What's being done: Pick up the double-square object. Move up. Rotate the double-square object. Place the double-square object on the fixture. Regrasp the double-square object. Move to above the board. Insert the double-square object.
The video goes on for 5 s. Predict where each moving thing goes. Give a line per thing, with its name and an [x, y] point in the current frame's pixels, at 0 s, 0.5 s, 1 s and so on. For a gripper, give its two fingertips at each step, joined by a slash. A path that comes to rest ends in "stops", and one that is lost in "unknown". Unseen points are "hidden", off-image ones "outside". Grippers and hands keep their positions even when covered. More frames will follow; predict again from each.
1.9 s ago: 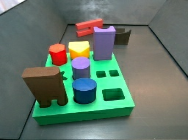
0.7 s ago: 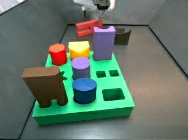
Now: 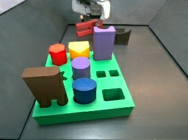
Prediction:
red double-square block: [90, 28] [89, 28] [88, 28] [88, 27] [86, 20] [83, 12] [83, 11] stops
gripper: [96, 31]/[84, 27] [93, 30]/[87, 28] [92, 30]/[87, 28] [92, 28]/[86, 27] [92, 21]/[86, 19] [88, 15]/[82, 14] [87, 14]/[82, 13] [86, 15]/[83, 12] [84, 15]/[84, 12] [83, 15]/[86, 12] [82, 15]/[87, 13]

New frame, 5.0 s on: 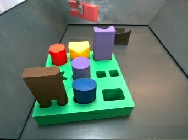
red double-square block: [84, 11] [84, 11] [84, 11] [83, 12] [83, 19] [84, 27] [84, 30] stops
gripper: [82, 15]/[87, 13] [81, 14]/[88, 13] [80, 14]/[88, 13] [80, 14]/[88, 14] [80, 22]/[88, 22] [81, 30]/[88, 30] [81, 32]/[88, 32] [78, 32]/[91, 33] [77, 26]/[93, 26] [76, 16]/[93, 16] [75, 15]/[92, 14]

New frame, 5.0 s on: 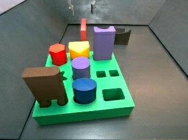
gripper: [75, 15]/[92, 14] [77, 17]/[91, 13] [79, 17]/[88, 13] [82, 18]/[86, 12] [85, 18]/[83, 12] [88, 18]/[80, 12] [90, 17]/[78, 13] [92, 16]/[76, 14] [92, 15]/[75, 15] [92, 22]/[75, 21] [92, 29]/[76, 28]

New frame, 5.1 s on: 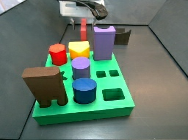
red double-square block: [84, 30] [84, 30] [84, 29] [83, 26] [83, 22] [82, 13] [82, 5] [83, 1] [93, 6] [103, 10] [113, 9]
gripper: [92, 30]/[76, 30] [92, 36]/[77, 35] [92, 36]/[77, 36] [88, 35]/[81, 35] [88, 27]/[81, 27] [88, 20]/[81, 20] [88, 10]/[80, 10] [89, 2]/[81, 2] [100, 11]/[91, 12] [109, 15]/[100, 16] [118, 14]/[109, 15]

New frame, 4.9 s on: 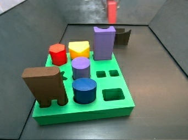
red double-square block: [111, 11] [120, 0] [119, 1] [118, 2] [117, 11] [117, 17] [117, 22] [117, 25] stops
gripper: [116, 16]/[107, 17] [124, 4]/[115, 5] [124, 4]/[115, 4] [125, 4]/[115, 4] [122, 18]/[114, 18] [122, 30]/[114, 30] [122, 30]/[114, 30] [129, 24]/[111, 24] [132, 8]/[112, 8] outside outside

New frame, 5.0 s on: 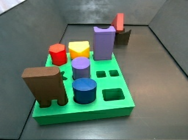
red double-square block: [117, 25] [117, 25] [117, 25] [117, 25] [117, 25] [117, 25] [117, 25] [117, 25] [116, 19] [115, 8] [111, 0]
gripper: outside outside outside outside outside outside [131, 10]/[111, 9] [129, 25]/[110, 25] [123, 25]/[114, 25] [122, 8]/[113, 8] outside

